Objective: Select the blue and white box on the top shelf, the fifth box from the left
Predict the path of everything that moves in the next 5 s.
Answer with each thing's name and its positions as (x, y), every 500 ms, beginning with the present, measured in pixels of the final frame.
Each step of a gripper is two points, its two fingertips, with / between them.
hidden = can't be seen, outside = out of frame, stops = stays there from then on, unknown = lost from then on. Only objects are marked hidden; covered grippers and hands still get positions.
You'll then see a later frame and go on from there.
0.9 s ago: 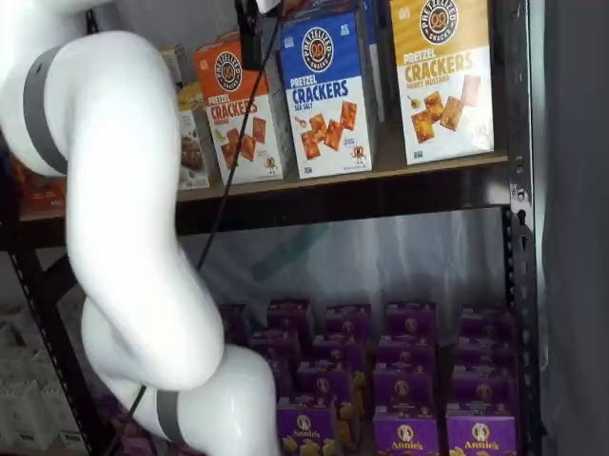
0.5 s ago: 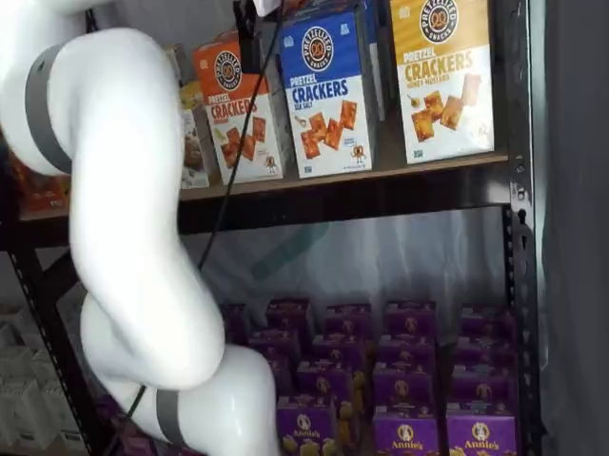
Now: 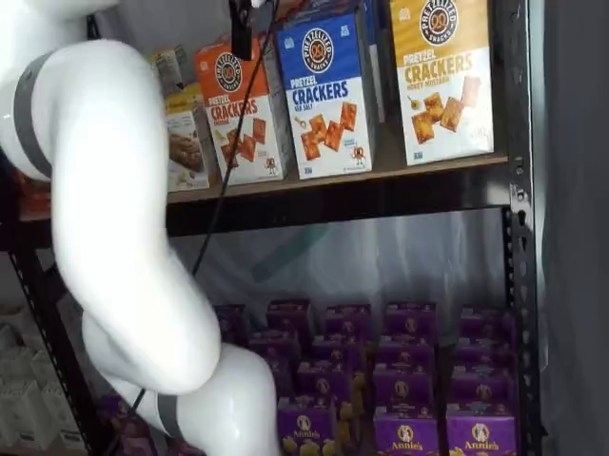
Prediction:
robot gripper: (241, 59)/(246, 55) (253, 40)/(259, 36) (266, 37)/(271, 33) (281, 43)/(285, 39) (292, 43)/(297, 39) (297, 49)/(302, 44) (301, 56)/(306, 50) (304, 63)/(307, 57) (304, 67)/(308, 62) stops

